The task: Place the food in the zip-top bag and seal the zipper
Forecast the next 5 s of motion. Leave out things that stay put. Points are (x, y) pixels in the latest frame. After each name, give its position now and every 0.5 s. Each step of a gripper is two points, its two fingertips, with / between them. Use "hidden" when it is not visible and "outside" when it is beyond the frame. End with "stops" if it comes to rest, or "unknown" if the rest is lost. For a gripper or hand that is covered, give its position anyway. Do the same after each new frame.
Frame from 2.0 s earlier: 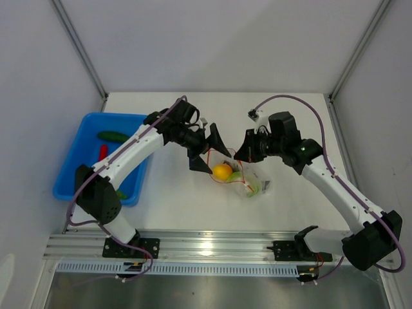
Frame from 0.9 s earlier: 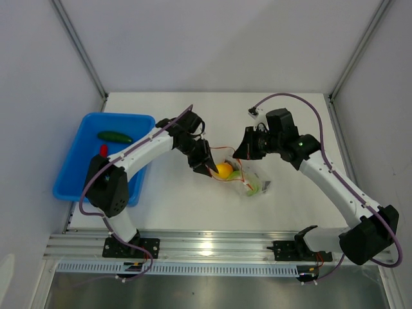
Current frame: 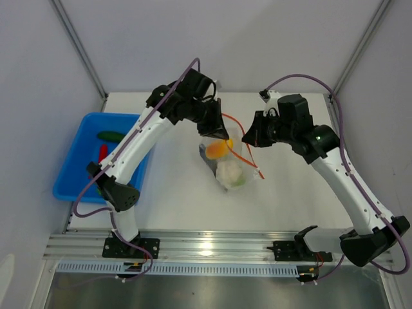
clear zip-top bag with orange zipper: (228, 154) (249, 170) (244, 166) (245, 164) (241, 164) (238, 164) stops
bunch of green grapes: (112, 190) (112, 190) (112, 190) (112, 190) (112, 190) (112, 190) (112, 190) (112, 190) (113, 190) (113, 191) (120, 181)
yellow-orange fruit: (219, 149) (243, 165) (236, 161) (246, 158) (244, 158) (242, 158) stops
white and green cauliflower: (230, 174) (260, 185) (247, 184) (245, 183) (242, 183) (240, 183) stops
grey toy fish: (212, 166) hidden (236, 180) (246, 183) stops
robot's left gripper: (228, 138)/(228, 138) (229, 165)/(229, 165) (229, 158)/(236, 156) (181, 150)/(204, 144) (115, 187)/(134, 170) (101, 192)/(118, 174) (99, 192)/(116, 176) (95, 197)/(111, 183) (99, 196)/(109, 188) (103, 191)/(107, 188) (110, 177)/(110, 177)
robot's right gripper: (243, 139)/(243, 139) (248, 151)/(248, 151) (256, 145)/(256, 145) (249, 146)/(249, 146) (244, 146)/(244, 146) (243, 149)/(243, 149) (241, 152)/(241, 152) (241, 152)/(241, 152) (243, 150)/(243, 150) stops

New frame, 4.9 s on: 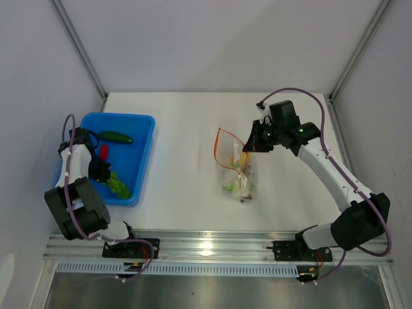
bunch of green grapes: (117, 185) (127, 171) (157, 157) (193, 145) (217, 139) (226, 139) (230, 146) (230, 154) (228, 159) stops
white and green cauliflower: (238, 185) (237, 185) (236, 185) (236, 186) (237, 186) (242, 187) (243, 187) stops
robot's left gripper: (108, 181)/(108, 181) (118, 169)/(118, 169) (149, 157)/(149, 157) (187, 140)/(187, 140) (213, 130)/(213, 130) (223, 131)/(223, 131) (228, 142)/(228, 142) (226, 152)/(226, 152) (218, 162)/(230, 149) (215, 157)/(228, 144) (194, 138)/(205, 124)
robot's right gripper: (244, 149)/(244, 149) (243, 150)/(243, 150) (241, 152)/(241, 152) (238, 154)/(238, 154) (235, 156)/(235, 156) (239, 153)/(239, 153) (238, 152)/(238, 152) (241, 150)/(241, 150) stops

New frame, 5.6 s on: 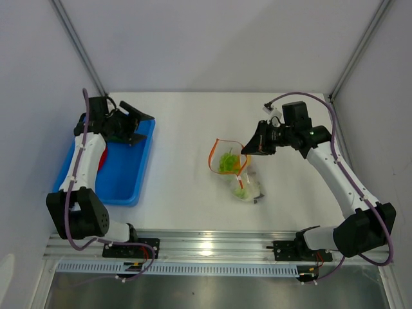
dark green cucumber: (115, 136) (115, 136) (115, 136) (115, 136) (115, 136) (115, 136) (117, 135) (118, 136) (120, 138) (123, 143) (131, 141)
white and green cauliflower: (247, 188) (249, 187) (250, 186) (252, 185) stops
robot's left gripper: (146, 136)/(153, 118) (126, 143)/(126, 125) (116, 138)/(116, 121) (115, 142)/(116, 125) (114, 142)/(115, 125) (113, 142)/(115, 126) (113, 142)/(116, 128) (114, 141)/(116, 133) (116, 141)/(119, 133) (118, 147)/(122, 138) (124, 143)/(127, 134)
robot's right gripper: (242, 152)/(242, 152) (243, 152)/(243, 152) (247, 151)/(247, 151) (247, 151)/(247, 151) (247, 152)/(247, 152) (247, 154)/(247, 154) (248, 156)/(248, 156) (248, 156)/(248, 156) (248, 156)/(248, 156) (249, 157)/(249, 157) (250, 159)/(250, 159)

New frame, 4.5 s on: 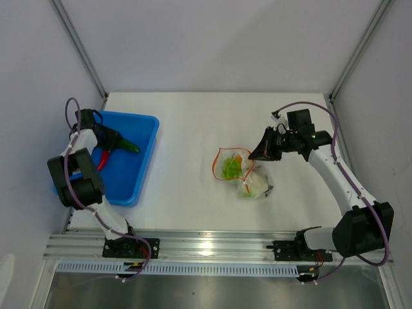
clear zip-top bag with orange zipper: (243, 173) (243, 174) (243, 175) (242, 173) (237, 168) (222, 167) (225, 168) (229, 168) stops
bunch of green grapes: (231, 169) (232, 170) (231, 170) (231, 168) (228, 162) (214, 165) (216, 168) (218, 169) (218, 167) stops
dark green cucumber: (124, 143) (131, 141) (159, 132) (186, 131) (204, 134) (211, 136) (217, 143) (216, 152) (221, 158) (222, 160) (224, 172)
yellow-orange fruit: (240, 163) (241, 164) (240, 164) (241, 162) (241, 158) (227, 158) stops
white and green cauliflower: (254, 185) (255, 185) (255, 185) (255, 184) (248, 183) (232, 185) (237, 184) (239, 184) (242, 181) stops
grey toy fish: (259, 178) (261, 178) (261, 178) (260, 177) (254, 177) (237, 179) (241, 177) (244, 178) (245, 174) stops
robot's left gripper: (118, 147)/(122, 138) (124, 143)/(127, 134) (146, 132)/(150, 124) (185, 132)/(189, 125) (200, 131)/(205, 126) (208, 132)/(214, 127) (214, 140)/(221, 136) (210, 150)/(218, 147) (217, 156)/(225, 151) (220, 158)/(227, 152) (221, 173)/(228, 165)
robot's right gripper: (249, 157)/(249, 157) (250, 159)/(250, 159) (250, 159)/(250, 159) (246, 157)/(246, 157) (238, 145)/(238, 145) (228, 142)/(228, 142) (226, 140)/(226, 140) (229, 144)/(229, 144) (230, 145)/(230, 145) (230, 147)/(230, 147) (232, 148)/(232, 148)

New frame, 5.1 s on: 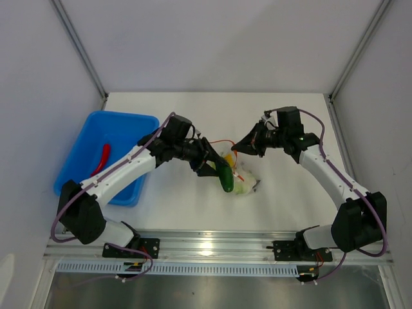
clear zip-top bag with orange zipper: (232, 168) (233, 167) (235, 166) (232, 171) (229, 175) (230, 177) (229, 176) (231, 179) (235, 179) stops
dark green cucumber: (224, 173) (219, 161) (220, 153) (217, 154) (216, 154) (215, 158) (212, 158) (211, 160) (210, 170) (217, 174) (226, 172)
yellow-orange fruit: (227, 160) (230, 159) (237, 156) (238, 160) (238, 165) (240, 168) (240, 169) (238, 169) (238, 168) (239, 167) (241, 167)
white and green cauliflower: (243, 182) (243, 181) (242, 179) (236, 185) (228, 187) (229, 190) (228, 192) (235, 194) (240, 193) stops
grey toy fish: (247, 173) (247, 173) (248, 174) (245, 179) (240, 186) (241, 189) (240, 189) (244, 189) (249, 186) stops
robot's left gripper: (221, 174)/(227, 165) (216, 163)/(221, 154) (215, 154)/(221, 146) (211, 156)/(218, 149) (210, 154)/(218, 148) (210, 157)/(218, 152) (209, 156)/(217, 152) (212, 152)/(219, 149) (210, 168)/(218, 165) (221, 172)/(228, 168) (227, 170)/(234, 164)
robot's right gripper: (232, 148)/(232, 148) (231, 147)/(231, 147) (229, 149)/(229, 149) (223, 149)/(223, 149) (223, 155)/(223, 155) (226, 154)/(226, 154) (229, 152)/(229, 152) (230, 155)/(230, 155) (230, 156)/(230, 156) (227, 158)/(227, 158) (227, 157)/(227, 157)

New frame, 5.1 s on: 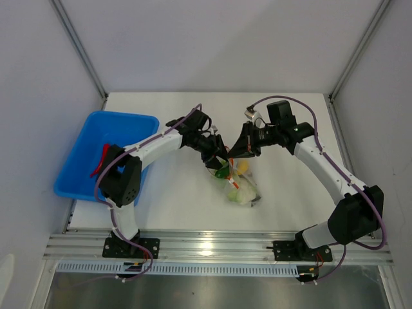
red chili pepper: (102, 160) (102, 160) (102, 160) (102, 160) (102, 160) (102, 160) (102, 160) (104, 160) (110, 160) (113, 160) (117, 161)
yellow-orange fruit: (241, 167) (245, 166) (242, 165) (237, 165) (233, 166) stops
robot's left gripper: (227, 170)/(234, 164) (217, 173)/(234, 160) (206, 163)/(225, 153) (174, 158)/(193, 146) (124, 162)/(137, 142) (97, 159)/(111, 141) (94, 158)/(109, 142) (99, 160)/(114, 147) (103, 165)/(116, 154) (111, 159)/(115, 157) (116, 161)/(120, 158)
robot's right gripper: (227, 156)/(227, 156) (228, 154)/(228, 154) (231, 152)/(231, 152) (233, 153)/(233, 153) (236, 158)/(236, 158) (235, 161)/(235, 161) (234, 163)/(234, 163) (234, 163)/(234, 163) (234, 163)/(234, 163) (236, 161)/(236, 161) (238, 158)/(238, 158)

